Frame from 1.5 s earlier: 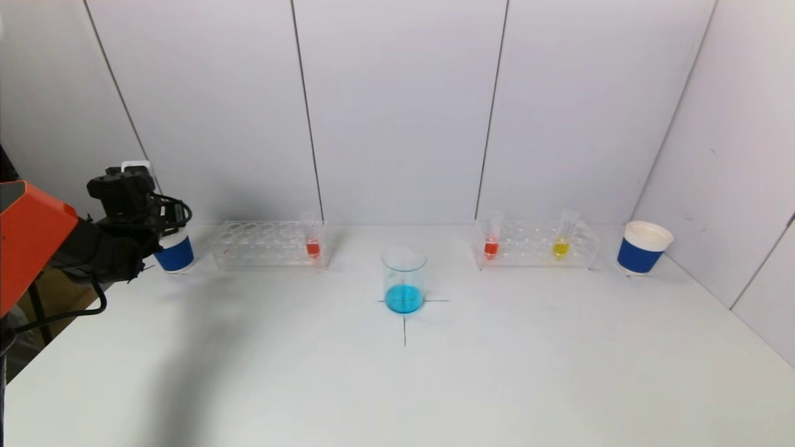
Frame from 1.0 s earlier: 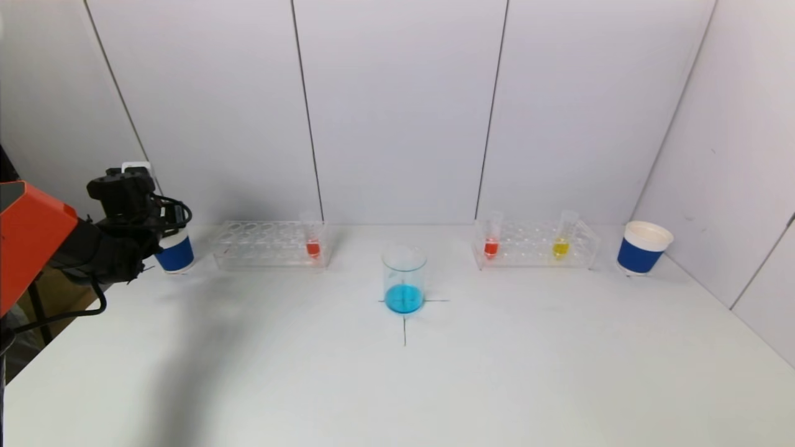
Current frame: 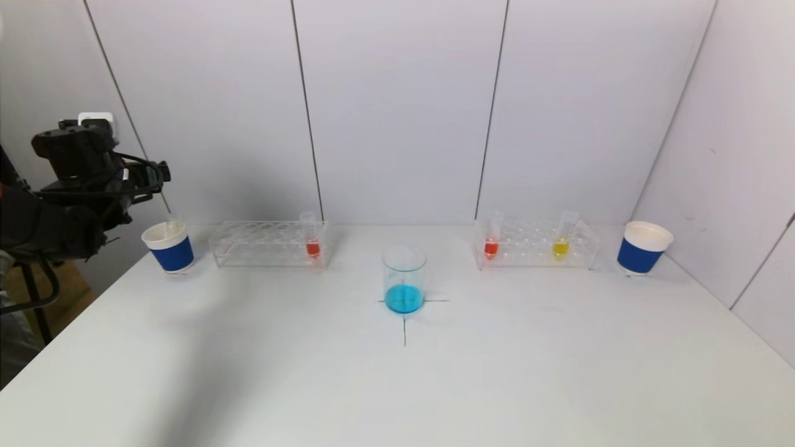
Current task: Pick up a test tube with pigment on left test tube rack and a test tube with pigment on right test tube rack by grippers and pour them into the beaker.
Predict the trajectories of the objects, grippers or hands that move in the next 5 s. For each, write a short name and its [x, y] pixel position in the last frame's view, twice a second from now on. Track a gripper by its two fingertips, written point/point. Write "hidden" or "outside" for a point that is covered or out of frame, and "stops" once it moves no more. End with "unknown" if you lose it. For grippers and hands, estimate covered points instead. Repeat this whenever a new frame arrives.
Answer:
robot's left gripper: [96, 167]/[158, 161] [8, 112]/[102, 109] outside/[40, 167] outside outside outside outside stops

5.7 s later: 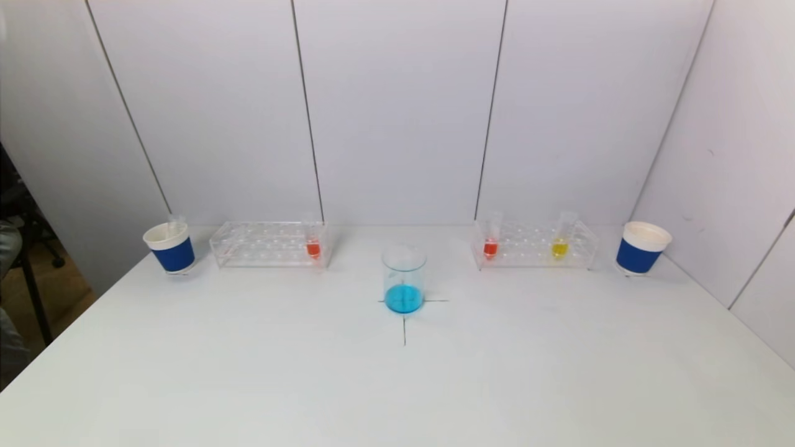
robot's right gripper: outside [768, 167]/outside [603, 168]/[681, 172] [532, 198]/[595, 202] [504, 219]/[560, 222] [489, 225]/[542, 229] [481, 225]/[532, 228] [480, 225]/[531, 228] [478, 218]/[528, 221] [475, 213]/[524, 216] [475, 213]/[522, 216]

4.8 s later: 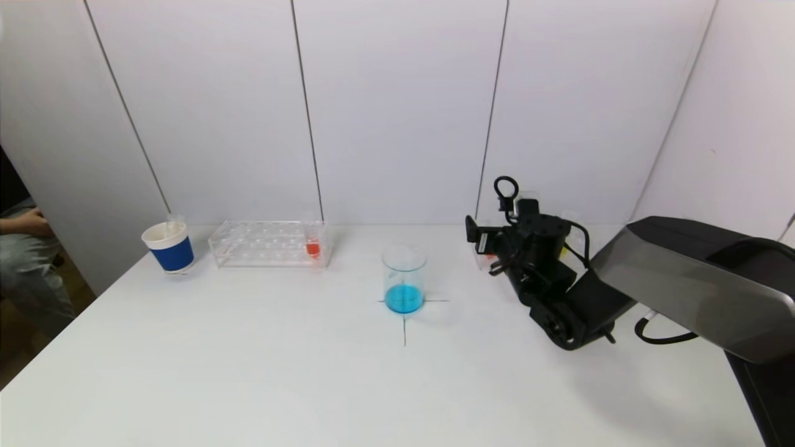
clear test tube with red pigment: [493, 236] [493, 236] [493, 236] [493, 236] [493, 236] [493, 236] [493, 236] [493, 236] [493, 236] [495, 228] [499, 213]
robot's right gripper: [474, 213]/[522, 217] [474, 213]/[521, 216] [474, 212]/[520, 215] [474, 212]/[520, 215] [473, 212]/[519, 215] [472, 213]/[518, 216] [472, 214]/[517, 217] [487, 216]/[502, 217] [488, 216]/[501, 217] [488, 215]/[501, 215] [492, 204]/[505, 205]

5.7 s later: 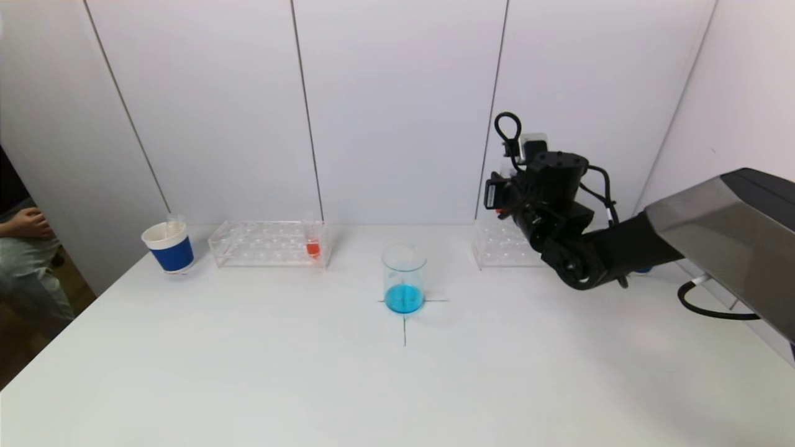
clear test tube with red pigment: [504, 191] [507, 161] [488, 160] [469, 168] [463, 176] [456, 182] [440, 189] [427, 197] [426, 207] [426, 213] [427, 215]
robot's right gripper: [500, 168]/[515, 168] [497, 138]/[512, 136] [472, 135]/[487, 132] [451, 151]/[463, 143] [445, 166]/[453, 153] [442, 173]/[448, 159] [419, 179]/[425, 163] [404, 195]/[407, 178] [403, 208]/[405, 192] [407, 214]/[408, 199] [411, 216]/[411, 201]

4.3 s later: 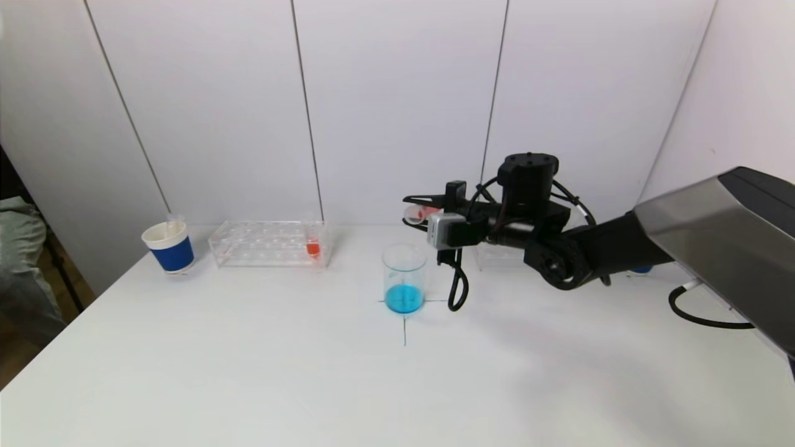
clear test tube with red pigment: [426, 212] [427, 216] [425, 214] [425, 211] [426, 210] [425, 209] [424, 208] [422, 207] [421, 206] [419, 197] [431, 169]
robot's right gripper: [406, 211]/[407, 196] [410, 216]/[411, 201] [410, 215]/[410, 200] [412, 211]/[411, 197] [414, 209]/[412, 196] [413, 211]/[411, 198] [412, 210]/[409, 197] [411, 208]/[408, 196] [412, 208]/[409, 196] [404, 195]/[405, 180] [415, 155]/[424, 141]

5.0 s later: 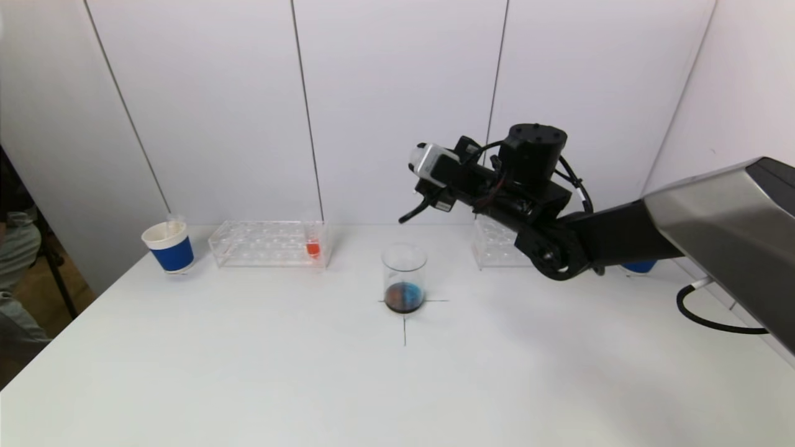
clear test tube with red pigment: [431, 169] [472, 132] [557, 87] [646, 82] [670, 111] [668, 141] [662, 169] [657, 197] [652, 213] [648, 225] [646, 231]
robot's right gripper: [415, 155]/[424, 141] [457, 99]/[472, 90] [540, 57]/[558, 54] [645, 56]/[665, 56] [674, 84]/[693, 86] [670, 131]/[687, 134] [664, 166]/[680, 169] [655, 179]/[671, 182] [648, 190]/[663, 193] [644, 204]/[659, 207] [643, 208]/[658, 211]

